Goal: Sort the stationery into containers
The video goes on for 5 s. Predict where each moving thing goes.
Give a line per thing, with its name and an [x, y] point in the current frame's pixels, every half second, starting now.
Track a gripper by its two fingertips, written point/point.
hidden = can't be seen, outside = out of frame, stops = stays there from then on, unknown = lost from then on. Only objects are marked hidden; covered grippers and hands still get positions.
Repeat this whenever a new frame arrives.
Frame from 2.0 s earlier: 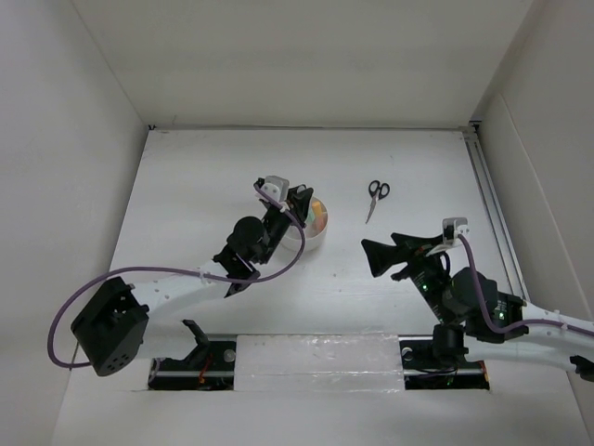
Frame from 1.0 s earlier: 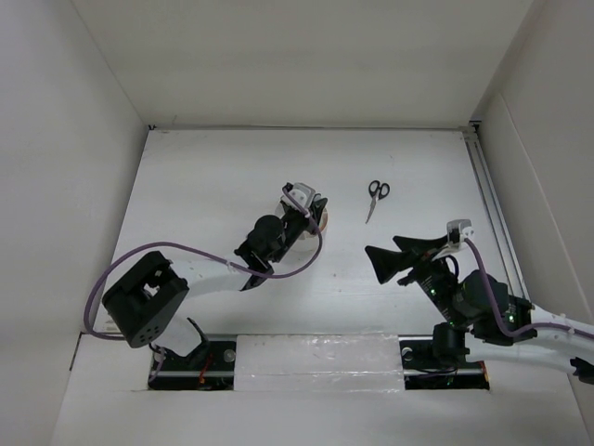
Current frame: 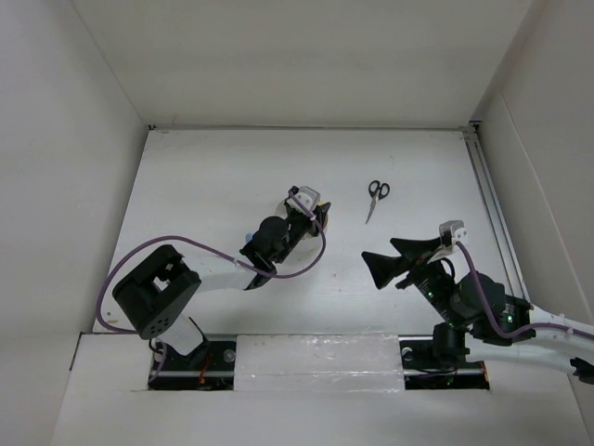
blue highlighter: [251, 246] hidden [251, 246] [251, 246] [251, 246] [251, 246] [251, 246] [248, 247] [244, 248] [243, 228] [244, 189]
robot's left gripper: [320, 196]/[329, 201] [297, 184]/[331, 198] [240, 203]/[270, 185] [226, 237]/[253, 218] [235, 248]/[259, 233] [237, 246]/[257, 236] [237, 250]/[255, 242] [240, 248]/[252, 244] [245, 246]/[249, 244] [238, 234]/[243, 232] [238, 190]/[242, 187]
robot's right gripper: [362, 251]/[390, 239] [362, 252]/[389, 239] [350, 255]/[379, 242] [348, 258]/[376, 245] [344, 262]/[371, 248] [350, 263]/[376, 248] [346, 271]/[368, 252] [352, 273]/[371, 252] [352, 274]/[372, 253] [349, 273]/[370, 252] [352, 258]/[377, 241]

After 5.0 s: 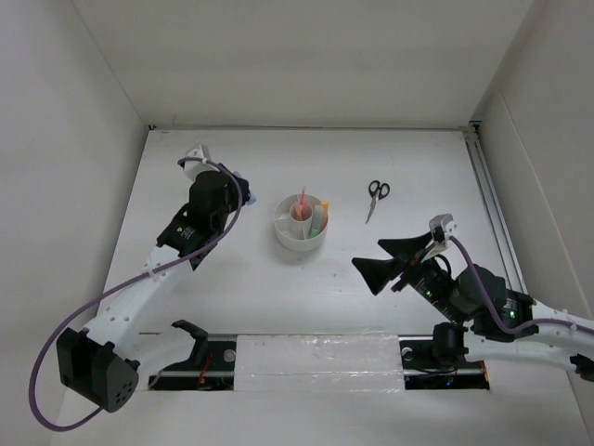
blue highlighter: [244, 188] [265, 173] [278, 183] [281, 186] [283, 189] [285, 193] [285, 197] stops
robot's left gripper: [240, 185]/[244, 182] [261, 168]/[265, 166] [274, 178]/[278, 177] [279, 182]/[283, 182] [281, 184]/[285, 184] [282, 189]/[287, 189] [283, 193]/[287, 193] stops
robot's right gripper: [352, 257]/[377, 240] [353, 254]/[379, 239] [358, 255]/[383, 240] [357, 257]/[382, 242] [357, 259]/[380, 243] [356, 261]/[379, 245] [357, 263]/[379, 245] [358, 263]/[380, 245] [362, 262]/[383, 245] stops

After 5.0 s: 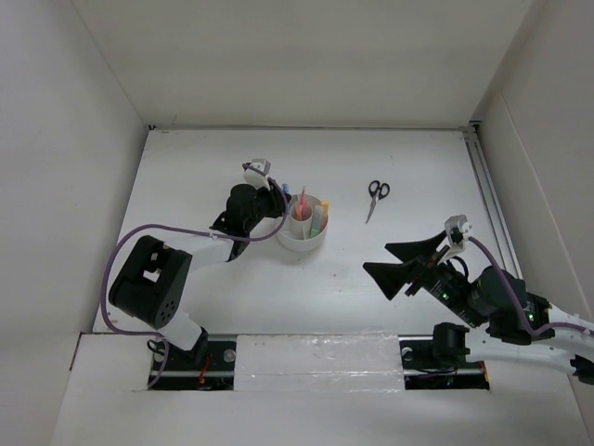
blue highlighter: [287, 199] [289, 209] [288, 212] [288, 212] [288, 212] [288, 212] [288, 212] [288, 212] [288, 212] hidden hidden
black-handled scissors: [376, 198] [376, 198] [376, 198] [376, 198] [376, 198] [376, 198] [376, 198] [377, 197] [365, 194] [331, 205] [307, 225]
robot's left gripper: [284, 194]/[288, 195] [284, 194]/[293, 195] [264, 187]/[289, 188] [233, 190]/[262, 176] [223, 225]/[247, 208] [213, 231]/[239, 214] [219, 235]/[246, 221] [222, 235]/[250, 222] [252, 215]/[277, 213] [285, 204]/[303, 213] [292, 207]/[305, 220]
robot's right gripper: [364, 262]/[385, 244] [364, 262]/[385, 244] [363, 258]/[385, 242] [363, 210]/[394, 215] [389, 165]/[412, 173] [392, 187]/[410, 192] [390, 189]/[404, 192] [395, 192]/[395, 192] [403, 160]/[403, 160] [352, 179]/[352, 179] [322, 196]/[322, 196]

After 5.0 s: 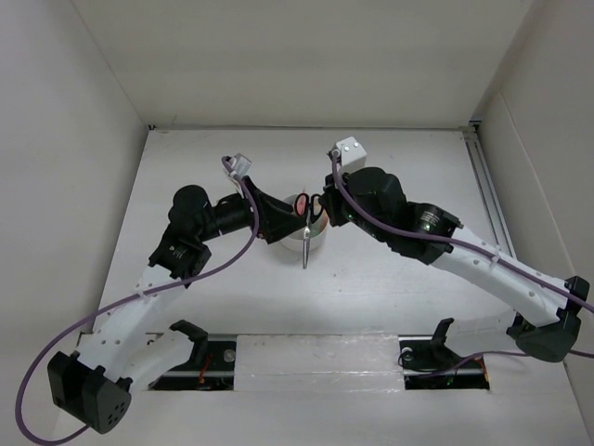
black-handled scissors: [307, 225] [290, 236] [281, 229] [273, 214] [269, 204] [271, 203] [274, 208] [276, 214] [278, 219] [284, 225] [291, 230]
robot's left gripper: [292, 207]/[305, 220] [297, 212]/[304, 218] [298, 215]/[299, 216] [276, 184]/[278, 184] [267, 179]/[269, 179] [268, 182]/[270, 182] [273, 189]/[275, 189] [275, 194]/[277, 194] [278, 198]/[283, 198] [274, 196]/[288, 196] [244, 177]/[269, 175]
robot's right gripper: [322, 196]/[322, 196] [301, 204]/[301, 204] [289, 207]/[315, 194] [348, 204]/[385, 195] [361, 215]/[396, 207] [362, 221]/[396, 211] [357, 225]/[390, 214] [352, 228]/[385, 215] stops

